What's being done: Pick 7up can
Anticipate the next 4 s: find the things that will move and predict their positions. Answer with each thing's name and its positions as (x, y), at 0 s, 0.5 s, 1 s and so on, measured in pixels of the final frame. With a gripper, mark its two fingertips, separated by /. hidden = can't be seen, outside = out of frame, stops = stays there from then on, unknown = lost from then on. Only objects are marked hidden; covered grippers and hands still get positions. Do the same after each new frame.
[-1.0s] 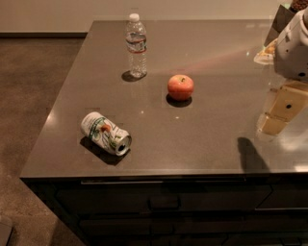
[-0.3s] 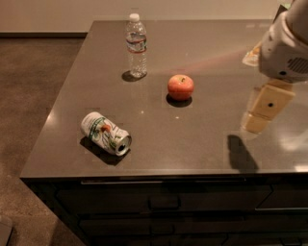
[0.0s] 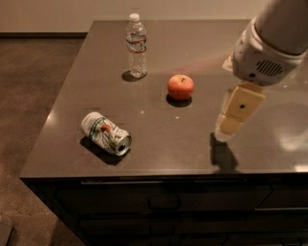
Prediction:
white and green 7up can: (106, 134) (106, 134) (106, 134) (106, 134) (106, 134) (106, 134) (106, 134) (107, 124) (106, 115)
robot gripper: (221, 139)/(224, 66) (187, 139)/(196, 71) (153, 136)/(167, 68) (128, 147)/(143, 80) (115, 154)/(134, 92) (108, 158)/(129, 101) (104, 159)/(128, 110) (111, 144)/(119, 117) (113, 133)/(120, 108)

